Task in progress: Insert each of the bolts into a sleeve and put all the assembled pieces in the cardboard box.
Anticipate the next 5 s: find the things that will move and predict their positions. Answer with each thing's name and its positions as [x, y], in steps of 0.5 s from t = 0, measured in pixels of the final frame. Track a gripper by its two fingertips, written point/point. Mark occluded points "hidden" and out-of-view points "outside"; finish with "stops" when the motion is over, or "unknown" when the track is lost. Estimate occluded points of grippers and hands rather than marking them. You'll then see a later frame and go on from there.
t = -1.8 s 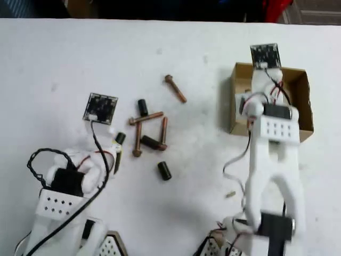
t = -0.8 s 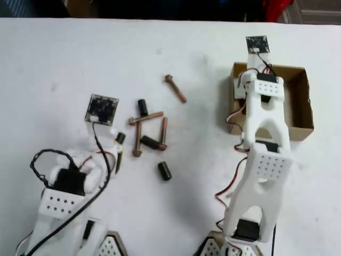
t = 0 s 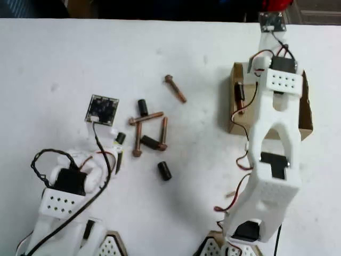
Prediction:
left gripper: [104, 137]/[111, 138] [104, 137]/[111, 138] [104, 137]/[111, 138] [104, 137]/[111, 138] [104, 137]/[111, 138] [106, 136]/[113, 138] [106, 136]/[114, 137] [101, 136]/[109, 138] [93, 138]/[101, 139] [85, 139]/[93, 140] [81, 141]/[89, 141]
right gripper: [249, 86]/[261, 86] [248, 87]/[260, 87] [247, 102]/[259, 101] [238, 124]/[248, 124] [214, 140]/[223, 140] [212, 146]/[221, 145] [208, 152]/[217, 150] [201, 156]/[210, 153] [190, 158]/[200, 154] [180, 161]/[191, 155] [173, 165]/[184, 158]

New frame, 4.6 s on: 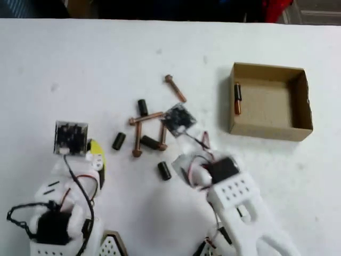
black sleeve: [165, 171] hidden hidden [168, 171] hidden [200, 134] [202, 138] [204, 145] hidden hidden hidden
left gripper: [84, 140]/[92, 140] [80, 141]/[88, 141] [76, 142]/[84, 142] [74, 142]/[82, 142] [74, 141]/[81, 141] [77, 141]/[85, 141] [87, 146]/[94, 146] [102, 143]/[109, 144] [108, 139]/[115, 141] [111, 139]/[117, 140] [125, 136]/[132, 139]
right gripper: [178, 161]/[189, 155] [171, 166]/[182, 159] [164, 171]/[176, 164] [163, 174]/[172, 168] [173, 161]/[181, 156] [189, 143]/[197, 138] [196, 140]/[207, 136] [198, 147]/[209, 143] [202, 151]/[211, 147] [205, 154]/[214, 150] [205, 154]/[215, 150]

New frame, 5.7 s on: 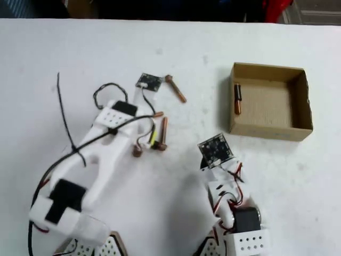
copper bolt: [138, 140] [138, 140] [138, 140] [139, 139] [133, 133] [124, 123] [110, 123] [100, 123] [102, 122] [104, 121] [104, 120]
left gripper: [133, 139]/[150, 145] [133, 141]/[148, 147] [133, 144]/[145, 149] [134, 145]/[142, 148] [127, 139]/[134, 143] [116, 129]/[122, 134] [98, 127]/[102, 135] [84, 125]/[87, 135] [86, 123]/[88, 133] [87, 121]/[89, 131] [87, 119]/[89, 128]

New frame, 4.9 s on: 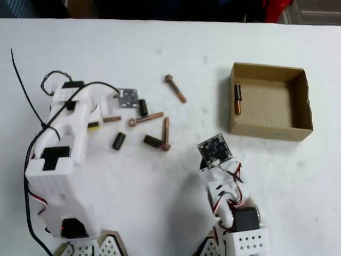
left gripper: [87, 119]/[89, 129] [86, 118]/[88, 128] [85, 115]/[89, 124] [86, 115]/[95, 121] [88, 118]/[103, 122] [90, 118]/[107, 119] [92, 123]/[108, 124] [92, 123]/[104, 127] [88, 127]/[95, 131] [88, 130]/[93, 134] [86, 131]/[91, 135]

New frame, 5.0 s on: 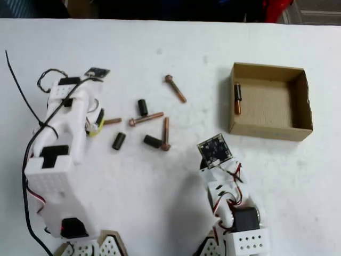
copper bolt: [103, 123] [104, 114] [105, 111] [105, 111] [105, 111] [105, 111] [104, 112] [103, 113] [102, 114] [99, 115] [97, 116]
left gripper: [86, 131]/[91, 135] [83, 118]/[88, 122] [84, 111]/[89, 114] [90, 112]/[96, 114] [94, 113]/[104, 113] [95, 112]/[109, 112] [94, 112]/[111, 111] [93, 112]/[107, 111] [91, 112]/[104, 111] [91, 111]/[101, 111] [92, 110]/[100, 111]

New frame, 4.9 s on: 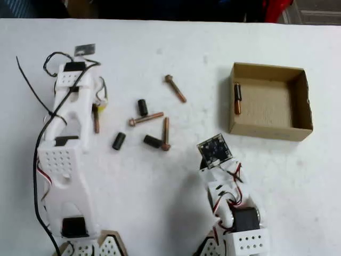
black sleeve: hidden hidden hidden hidden hidden hidden hidden [178, 144] [173, 138] [165, 138] [163, 140]
copper bolt: [96, 116] [99, 117] [101, 127] [102, 130] [102, 128] [102, 124] [102, 120] hidden [132, 92] [145, 94] [152, 98]
left gripper: [92, 110]/[100, 111] [96, 110]/[103, 113] [99, 120]/[106, 124] [99, 120]/[111, 126] [99, 119]/[107, 124] [101, 116]/[108, 120] [103, 112]/[110, 115] [106, 110]/[115, 113] [119, 97]/[129, 101] [139, 92]/[150, 97] [147, 97]/[158, 102]
right gripper: [204, 156]/[214, 152] [204, 156]/[214, 152] [204, 156]/[214, 152] [204, 156]/[214, 152] [204, 156]/[214, 152] [199, 157]/[208, 153] [192, 158]/[201, 154] [179, 151]/[189, 145] [166, 137]/[176, 131] [157, 137]/[167, 130] [156, 138]/[165, 132]

